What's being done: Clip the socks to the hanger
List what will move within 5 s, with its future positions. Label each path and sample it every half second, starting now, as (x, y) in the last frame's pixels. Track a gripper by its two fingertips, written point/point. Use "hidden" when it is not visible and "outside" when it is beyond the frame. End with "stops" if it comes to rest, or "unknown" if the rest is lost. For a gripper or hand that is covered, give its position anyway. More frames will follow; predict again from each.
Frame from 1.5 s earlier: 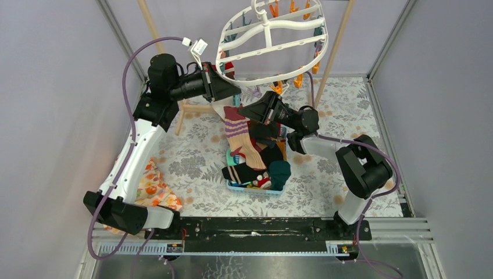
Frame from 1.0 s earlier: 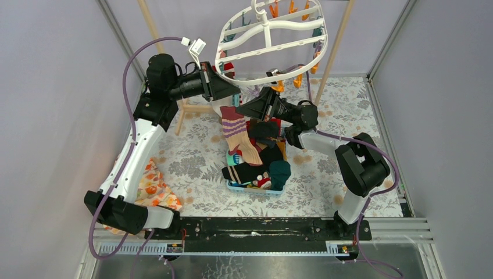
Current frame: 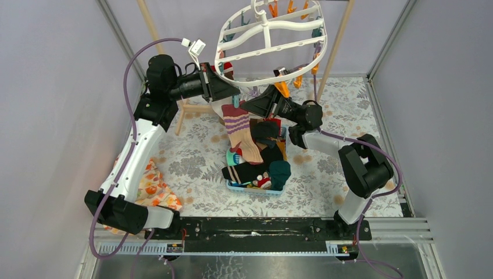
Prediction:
beige sock with purple stripes: (240, 133) (240, 132) (240, 132) (240, 131) (241, 130) (242, 129) (238, 127) (232, 127) (229, 126) stops
white round clip hanger: (270, 42) (270, 42) (270, 42) (270, 41) (267, 41) (267, 41) (266, 40) (263, 40) (263, 40) (262, 40) (259, 40)
teal clip: (236, 98) (236, 98) (236, 98) (235, 97) (236, 94) (236, 93) (231, 93) (227, 91) (226, 92) (223, 91) (221, 90)
lilac clip: (254, 92) (254, 92) (254, 92) (254, 91) (254, 91) (255, 91) (249, 91) (244, 90) (245, 92) (243, 92) (241, 92)
robot's left gripper: (240, 90)/(240, 90) (240, 90)/(240, 90) (240, 90)/(240, 90) (239, 90)/(240, 90) (233, 90)/(242, 95) (233, 112)/(237, 114) (235, 112)/(235, 112) (229, 110)/(229, 110) (226, 111)/(226, 111) stops
robot's right gripper: (240, 104)/(240, 104) (243, 101)/(243, 101) (241, 102)/(241, 102) (240, 102)/(240, 102) (241, 98)/(241, 98) (242, 98)/(241, 97) (248, 110)/(245, 105) (248, 99)/(249, 93) (244, 95)/(244, 91) (247, 96)/(247, 91) (242, 96)/(242, 89)

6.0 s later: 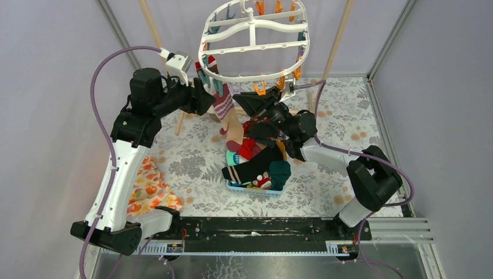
beige sock with purple stripes: (229, 118) (229, 117) (228, 115) (227, 115) (226, 115) (226, 115) (224, 114) (220, 111) stops
lilac clip: (238, 88) (236, 88) (234, 89) (233, 90) (232, 90) (232, 91) (231, 93) (228, 95) stops
robot's left gripper: (202, 92)/(216, 98) (215, 91)/(228, 97) (225, 88)/(234, 90) (225, 88)/(234, 89) (220, 90)/(232, 91) (224, 91)/(235, 92) (227, 88)/(234, 88) stops
robot's right gripper: (234, 94)/(235, 93) (230, 97)/(231, 96) (229, 97)/(230, 96) (228, 98)/(230, 96) (229, 98)/(231, 96) (229, 98)/(231, 97) (228, 97)/(230, 96) (232, 114)/(249, 103) (256, 135)/(275, 129) (258, 147)/(272, 141) (262, 135)/(264, 133)

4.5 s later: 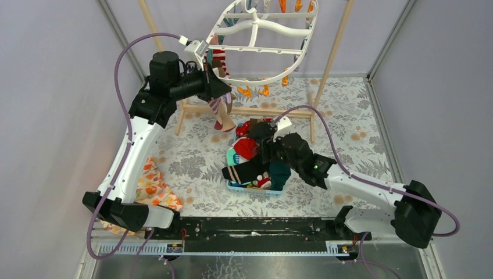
dark grey sock: (262, 132) (259, 136) (256, 141) (257, 148) (259, 155) (263, 160) (267, 165) (271, 169) stops
robot's right gripper: (258, 148)/(272, 141) (261, 135)/(265, 133) (257, 134)/(257, 134) (249, 153)/(249, 153) (267, 156)/(271, 154) (274, 154)/(291, 144) (250, 172)/(262, 158) (249, 165)/(259, 157) (251, 166)/(252, 165) (252, 167)/(260, 160) (252, 167)/(255, 164)

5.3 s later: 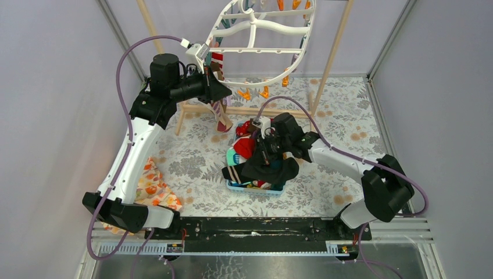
dark grey sock: (269, 168) (257, 165) (242, 149) (239, 136) (241, 131) (243, 127) (243, 127) (243, 129) (244, 127) stops
robot's left gripper: (230, 91)/(231, 91) (233, 93)/(234, 93) (238, 95)/(239, 95) stops
robot's right gripper: (251, 163)/(251, 163) (241, 154)/(241, 154) (237, 134)/(237, 134) (240, 121)/(240, 121) (244, 114)/(244, 114) (243, 111)/(243, 111) (243, 112)/(243, 112) (244, 113)/(244, 113) (245, 112)/(245, 112) stops

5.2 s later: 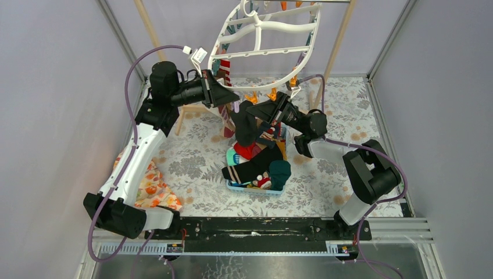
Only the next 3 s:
dark grey sock: (244, 123) (244, 120) (242, 120) (241, 118) (241, 112) (242, 108) (243, 107)
lilac clip: (236, 104) (236, 103) (236, 97) (236, 92) stops
robot's left gripper: (239, 96)/(239, 96) (239, 95)/(239, 95) (237, 94)/(240, 95) (227, 98)/(238, 102) (193, 105)/(207, 110) (186, 139)/(202, 141) (180, 134)/(198, 135)
robot's right gripper: (246, 107)/(246, 107) (245, 104)/(245, 104) (246, 104)/(244, 103) (249, 115)/(248, 112) (275, 115)/(290, 114) (322, 139)/(344, 145) (333, 144)/(354, 152)

